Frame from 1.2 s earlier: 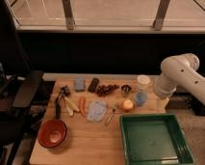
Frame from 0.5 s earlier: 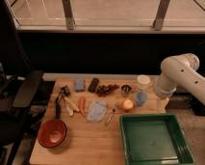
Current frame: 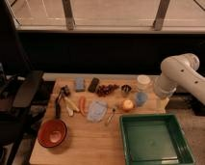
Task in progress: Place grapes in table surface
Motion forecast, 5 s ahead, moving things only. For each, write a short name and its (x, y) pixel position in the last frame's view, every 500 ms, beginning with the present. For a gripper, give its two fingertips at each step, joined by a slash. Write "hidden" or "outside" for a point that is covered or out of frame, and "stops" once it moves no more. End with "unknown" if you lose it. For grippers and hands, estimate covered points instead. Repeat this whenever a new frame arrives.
bunch of dark red grapes: (107, 90) (107, 90) (107, 90) (107, 90) (107, 90) (107, 90) (107, 90) (107, 90) (107, 90) (107, 88) (108, 83)
robot's right gripper: (157, 111)/(146, 92) (157, 111)/(146, 92) (157, 110)/(146, 92) (144, 96)/(131, 80) (123, 90)/(110, 76) (123, 90)/(110, 76) (111, 91)/(100, 78) (106, 97)/(96, 85) (104, 98)/(97, 89) (103, 92)/(102, 90) (106, 83)/(105, 82)

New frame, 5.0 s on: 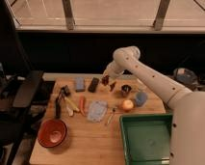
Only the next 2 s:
bunch of dark red grapes: (108, 83) (107, 84) (105, 86) (104, 88) (106, 90)
robot's right gripper: (106, 83)/(105, 82) (107, 81)/(107, 80) (103, 84)/(102, 83) (103, 90)/(98, 85) (106, 96)/(97, 83)

